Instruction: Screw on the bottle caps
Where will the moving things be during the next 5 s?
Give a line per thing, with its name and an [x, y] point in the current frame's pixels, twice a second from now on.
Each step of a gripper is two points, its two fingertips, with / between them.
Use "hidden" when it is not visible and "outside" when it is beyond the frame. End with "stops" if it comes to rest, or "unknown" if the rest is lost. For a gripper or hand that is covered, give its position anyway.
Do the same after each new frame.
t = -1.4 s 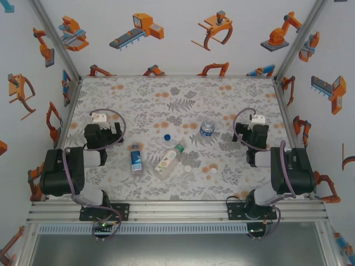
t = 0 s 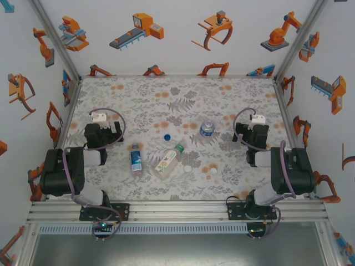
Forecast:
clear bottle with blue label: [207, 130] [207, 130] [207, 130] [207, 130] [207, 130] [207, 130] [209, 128] [198, 122] [186, 123] [179, 129] [177, 127]
robot's left gripper: [103, 125]/[120, 124] [102, 124]/[120, 123] [96, 113]/[115, 111] [99, 112]/[118, 112] [98, 118]/[117, 116] [98, 118]/[117, 116] [104, 118]/[122, 117] [128, 109]/[142, 116] [162, 116]/[166, 136] [178, 127]/[175, 146] [182, 130]/[178, 149]
robot's right gripper: [238, 125]/[256, 127] [237, 125]/[254, 126] [233, 118]/[250, 116] [213, 131]/[227, 122] [199, 127]/[214, 119] [198, 122]/[210, 115] [200, 119]/[209, 114] [190, 114]/[198, 107] [178, 119]/[181, 109] [171, 135]/[170, 122] [169, 129]/[169, 115]

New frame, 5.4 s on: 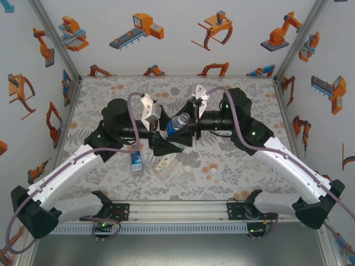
clear bottle with blue label: [175, 126] [175, 125] [175, 125] [176, 124] [167, 120] [154, 122] [149, 127] [148, 129] stops
robot's left gripper: [182, 126]/[180, 142] [181, 127]/[180, 142] [181, 128]/[180, 142] [181, 128]/[180, 142] [174, 123]/[176, 135] [153, 120]/[158, 130] [149, 129]/[154, 139] stops
robot's right gripper: [166, 129]/[168, 115] [166, 128]/[168, 114] [166, 128]/[168, 114] [166, 127]/[170, 110] [178, 118]/[187, 101] [188, 120]/[201, 115] [196, 145]/[208, 144] [198, 151]/[210, 151] [204, 156]/[216, 157] [205, 157]/[217, 158] [206, 159]/[216, 160]

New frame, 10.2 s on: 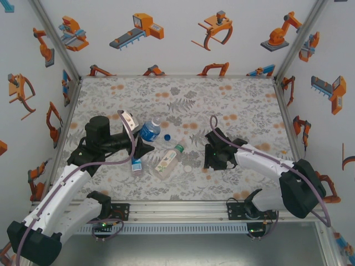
robot's right gripper: [205, 159]/[214, 160] [205, 159]/[214, 160] [205, 161]/[214, 162] [204, 157]/[212, 158] [204, 158]/[212, 159] [203, 157]/[211, 158] [203, 158]/[210, 160] [204, 158]/[211, 159] [202, 159]/[210, 160] [202, 160]/[208, 161] [202, 158]/[205, 159]

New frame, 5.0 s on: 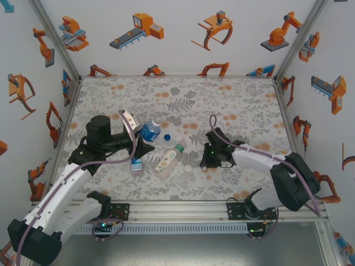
white and blue bottle cap: [204, 168] [203, 164] [208, 164] [214, 167] [215, 168] [215, 168] [213, 169] stops
robot's right gripper: [201, 157]/[205, 158] [201, 152]/[206, 154] [209, 154]/[215, 156] [211, 153]/[218, 154] [211, 155]/[220, 156] [208, 158]/[216, 158] [207, 159]/[215, 159] stops

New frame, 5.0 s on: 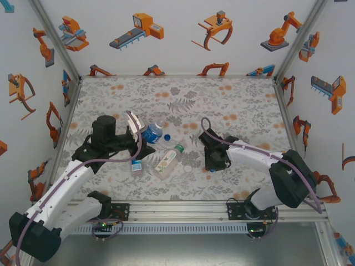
clear bottle with blue label: [152, 134] [153, 134] [156, 142] [159, 150] [161, 157] [160, 158] [159, 160] [160, 158] [162, 153] [166, 148] [169, 150]
white and blue bottle cap: [212, 170] [211, 168] [200, 163] [190, 158] [180, 154] [178, 155] [177, 157] [178, 155] [181, 150] [185, 145] [187, 147]
robot's left gripper: [151, 132]/[157, 143] [152, 133]/[157, 144] [159, 144]/[161, 157] [162, 151]/[162, 165] [163, 152]/[163, 166] [164, 153]/[163, 167] [164, 157]/[163, 170] [163, 154]/[163, 167] [165, 148]/[165, 160] [170, 143]/[170, 156] [172, 146]/[171, 159]
robot's right gripper: [207, 161]/[214, 161] [207, 159]/[213, 159] [195, 140]/[200, 137] [180, 156]/[180, 147] [174, 154]/[174, 146] [173, 156]/[173, 148] [174, 160]/[172, 152] [172, 148]/[174, 143] [181, 137]/[184, 140] [187, 129]/[192, 135] [193, 129]/[198, 124]

